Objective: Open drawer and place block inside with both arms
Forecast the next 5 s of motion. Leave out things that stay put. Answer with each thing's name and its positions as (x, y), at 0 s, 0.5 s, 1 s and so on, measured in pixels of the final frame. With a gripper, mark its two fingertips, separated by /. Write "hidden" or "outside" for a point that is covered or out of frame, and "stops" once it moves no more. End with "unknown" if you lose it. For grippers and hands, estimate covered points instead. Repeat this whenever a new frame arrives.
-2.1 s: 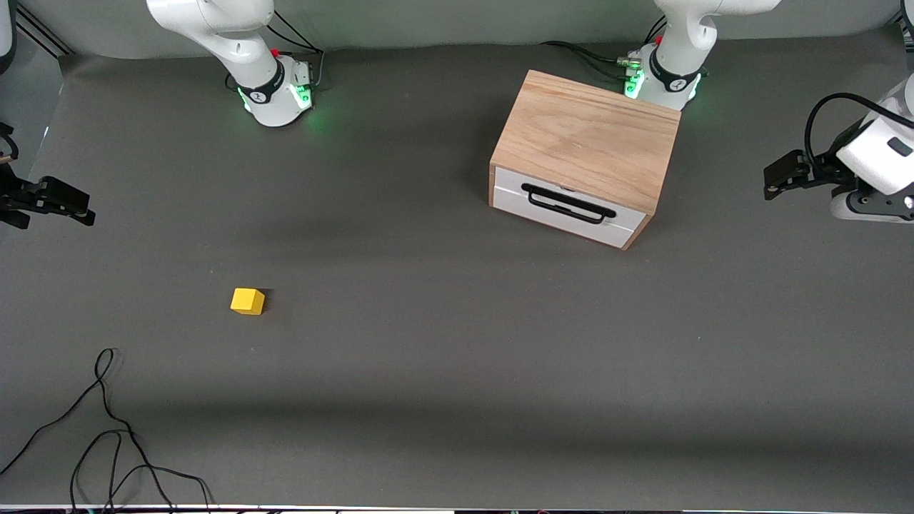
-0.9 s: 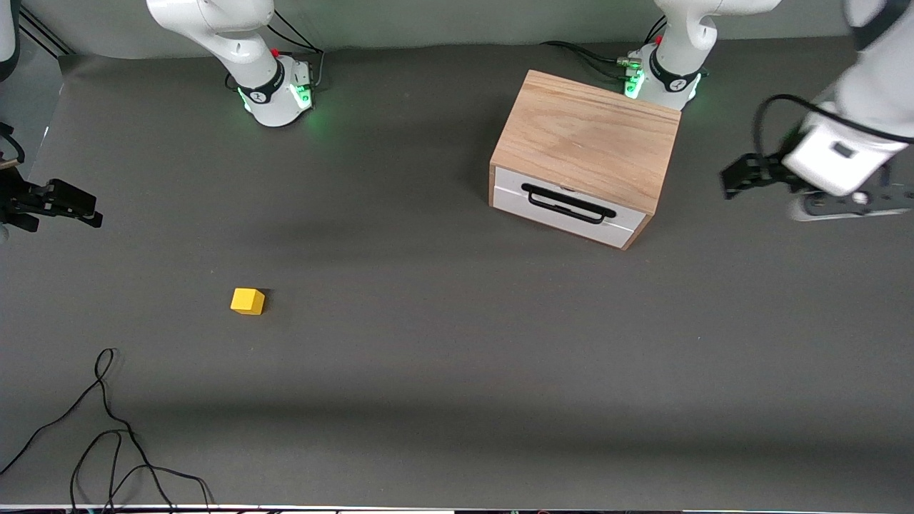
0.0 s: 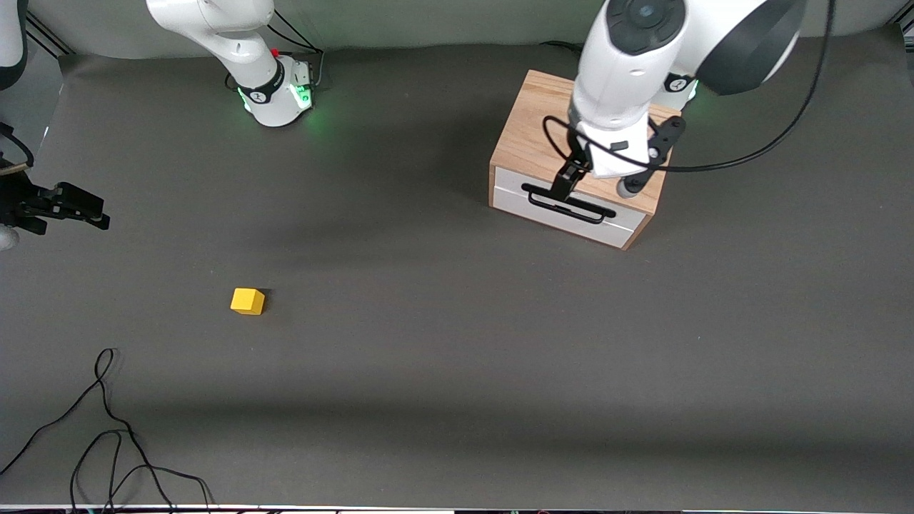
yellow block: (247, 301) (247, 301) (247, 301) (247, 301) (247, 301) (247, 301) (247, 301) (247, 302) (243, 303) (241, 304) (266, 306)
white-fronted drawer with black handle: (578, 170) (578, 170) (578, 170) (578, 170) (578, 170) (578, 171) (578, 173) (572, 186) (566, 204) (563, 215) (562, 216)
robot's left gripper: (565, 192)/(594, 152) (561, 215)/(584, 173) (558, 234)/(579, 196) (560, 249)/(575, 211) (559, 245)/(574, 207) (556, 250)/(571, 212) (553, 259)/(567, 221) (548, 272)/(562, 234) (542, 292)/(555, 254) (536, 305)/(548, 266) (537, 322)/(548, 281)
robot's right gripper: (48, 229)/(106, 224) (66, 236)/(122, 231) (97, 252)/(149, 246) (155, 278)/(199, 273) (213, 280)/(250, 280) (230, 289)/(267, 290) (223, 293)/(259, 295) (232, 297)/(261, 299) (236, 300)/(257, 301) (224, 299)/(245, 300) (226, 300)/(250, 301)

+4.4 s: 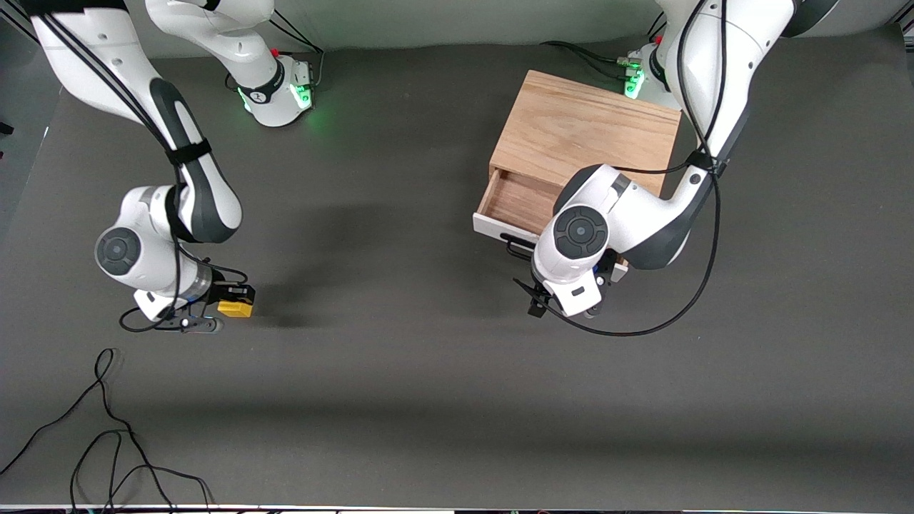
yellow block: (236, 304) (261, 305) (287, 307) (359, 293) (447, 252) (498, 223) (521, 205) stops
robot's left gripper: (536, 304)/(549, 265) (535, 318)/(547, 278) (564, 344)/(579, 301) (685, 308)/(720, 271) (783, 255)/(834, 236) (831, 203)/(892, 198) (825, 193)/(890, 194) (797, 194)/(862, 200) (779, 202)/(842, 209) stops
robot's right gripper: (226, 300)/(248, 300) (223, 299)/(247, 300) (260, 302)/(286, 304) (348, 290)/(375, 294) (434, 250)/(461, 252) (498, 211)/(524, 213) (507, 203)/(531, 208) (511, 204)/(533, 210) (512, 205)/(534, 211) (507, 207)/(538, 215) (509, 202)/(544, 211)

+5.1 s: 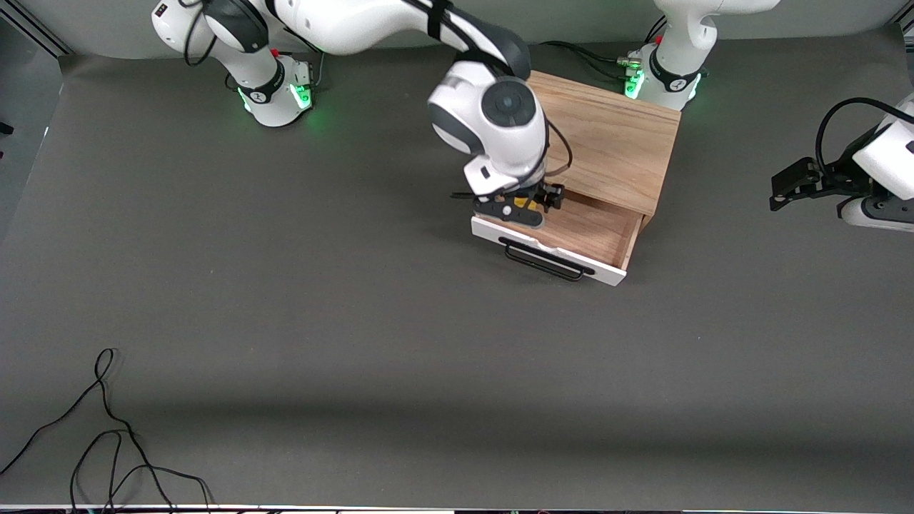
robot's right gripper: (510, 200)/(545, 209) (419, 176)/(469, 186) (223, 181)/(283, 183) (98, 226)/(158, 225) (113, 235)/(171, 233) (105, 236)/(162, 236) (73, 237)/(127, 239) (70, 231)/(120, 233) (72, 210)/(128, 210) (65, 204)/(120, 207) (68, 204)/(124, 206)

